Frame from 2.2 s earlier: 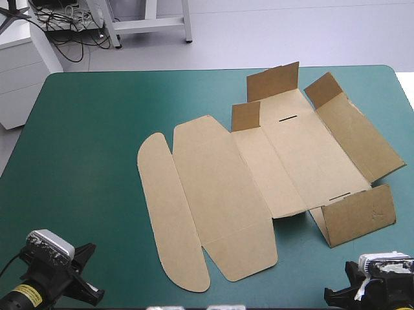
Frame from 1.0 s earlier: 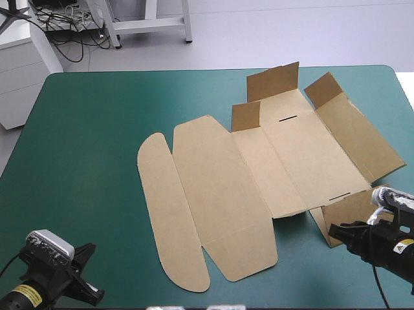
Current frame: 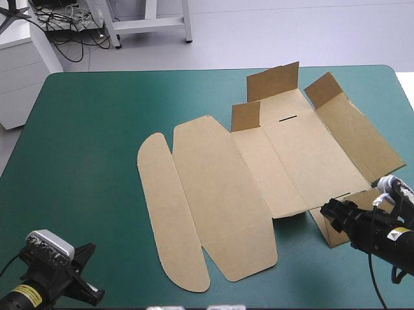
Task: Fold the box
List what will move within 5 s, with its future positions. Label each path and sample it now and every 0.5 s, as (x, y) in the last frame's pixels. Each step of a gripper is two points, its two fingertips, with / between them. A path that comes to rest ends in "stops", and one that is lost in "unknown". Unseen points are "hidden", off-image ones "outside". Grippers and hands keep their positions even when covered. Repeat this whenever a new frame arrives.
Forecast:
brown cardboard box: (267, 181) (267, 181) (267, 181) (265, 182) (263, 182) (253, 186) (243, 189) (248, 187) (253, 185) (217, 199) (193, 210)
right gripper: (329, 220)/(336, 202) (326, 220)/(310, 201) (314, 218)/(300, 198) (306, 217)/(296, 202) (299, 216)/(293, 208) (296, 215)/(291, 211) (294, 204)/(290, 200) (290, 171)/(287, 168) (286, 138)/(284, 135) (242, 140)/(239, 139) (208, 148)/(205, 147)

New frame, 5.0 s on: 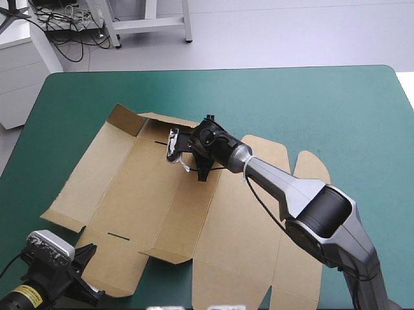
left gripper: (94, 245)/(95, 250) (94, 245)/(95, 249) (94, 245)/(95, 249) (94, 245)/(95, 249) (94, 245)/(95, 249) (94, 245)/(95, 249) (94, 245)/(95, 249) (87, 239)/(89, 243) (61, 211)/(62, 215) (34, 183)/(36, 187) (14, 160)/(15, 165)
right gripper: (207, 149)/(204, 147) (207, 145)/(205, 145) (223, 132)/(219, 136) (240, 118)/(234, 127) (256, 104)/(248, 118) (332, 104)/(326, 109) (384, 168)/(388, 164) (362, 229)/(365, 226) (361, 227)/(365, 224) (361, 225)/(364, 222) (361, 223)/(364, 220)

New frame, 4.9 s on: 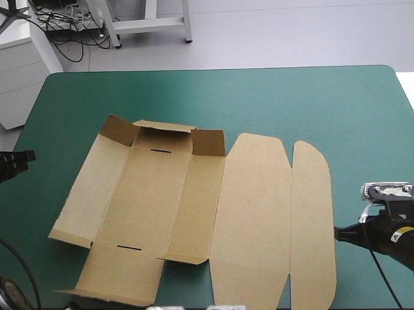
brown cardboard box: (197, 212) (197, 212) (197, 212) (197, 212) (197, 212) (197, 212) (197, 212) (198, 212) (199, 212) (201, 211) (209, 212)
left gripper: (13, 160)/(14, 165) (17, 161)/(19, 165) (45, 164)/(35, 170) (69, 173)/(51, 180) (100, 187)/(78, 194) (106, 190)/(87, 198) (105, 192)/(91, 199) (102, 196)/(95, 201) (101, 198)/(98, 201) (104, 192)/(102, 195) (122, 171)/(119, 173)

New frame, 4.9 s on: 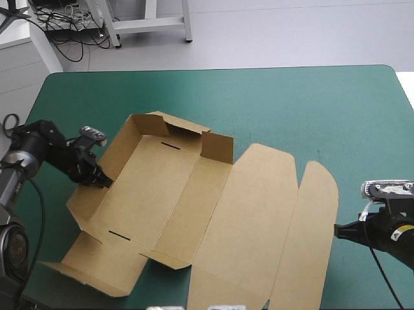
brown cardboard box: (199, 214) (235, 204) (231, 202) (245, 203) (252, 203) (252, 203) (252, 203) (253, 204) (259, 207) stops
left gripper: (109, 181)/(106, 185) (158, 142)/(155, 140) (204, 131)/(204, 126) (221, 130)/(222, 124) (229, 130)/(230, 125) (230, 130)/(230, 125) (230, 130)/(230, 125) (231, 132)/(232, 126) (237, 136)/(238, 131) stops
right gripper: (359, 216)/(362, 214) (358, 220)/(362, 218) (358, 222)/(361, 220) (357, 223)/(361, 220) (358, 213)/(361, 210) (342, 190)/(346, 186) (337, 171)/(341, 167) (342, 99)/(348, 90) (336, 105)/(345, 97) (338, 117)/(346, 111) (334, 130)/(342, 123)

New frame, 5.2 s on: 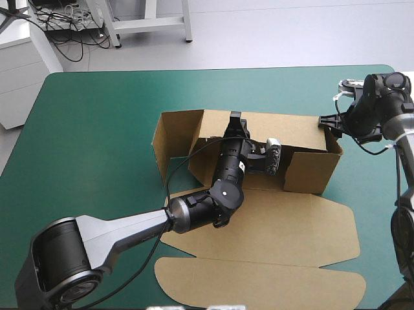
brown cardboard box: (256, 207) (254, 207) (249, 206) (244, 206) (247, 206) (249, 205) (250, 203) (251, 201) (254, 201) (257, 197) (257, 197)
left gripper: (236, 136)/(237, 131) (236, 136)/(236, 131) (234, 136)/(235, 131) (234, 136)/(234, 130) (235, 136)/(235, 130) (234, 135)/(235, 130) (233, 135)/(234, 129) (234, 138)/(237, 126) (239, 150)/(247, 120) (250, 158)/(262, 121) (209, 136)/(200, 109)
right gripper: (332, 136)/(340, 129) (323, 160)/(330, 141) (319, 177)/(324, 158) (313, 180)/(319, 163) (305, 175)/(315, 164) (298, 164)/(310, 159) (295, 157)/(307, 156) (296, 159)/(304, 158) (297, 158)/(304, 157) (299, 147)/(306, 146) (298, 136)/(305, 136)

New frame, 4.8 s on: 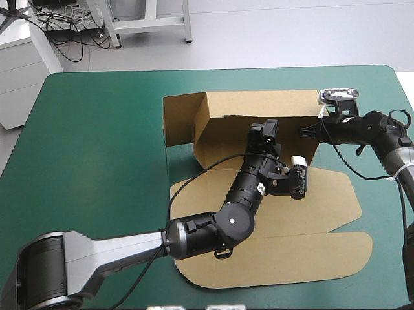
brown cardboard box: (260, 190) (254, 208) (250, 205) (246, 203) (243, 200) (242, 197) (241, 194) (252, 181) (273, 162) (265, 155) (249, 153)
left gripper: (259, 160)/(272, 123) (139, 102)/(99, 89) (110, 120)/(73, 105) (84, 140)/(51, 123) (67, 152)/(37, 135) (68, 152)/(39, 135) (70, 152)/(41, 136) (63, 152)/(36, 136) (50, 150)/(27, 135) (78, 137)/(65, 127) (115, 122)/(114, 118)
right gripper: (300, 132)/(307, 132) (295, 141)/(302, 142) (289, 129)/(297, 130) (284, 117)/(291, 117) (280, 112)/(287, 112) (278, 120)/(285, 120) (277, 129)/(284, 128) (296, 121)/(304, 120) (331, 101)/(340, 100) (333, 97)/(343, 96) (325, 98)/(334, 97)

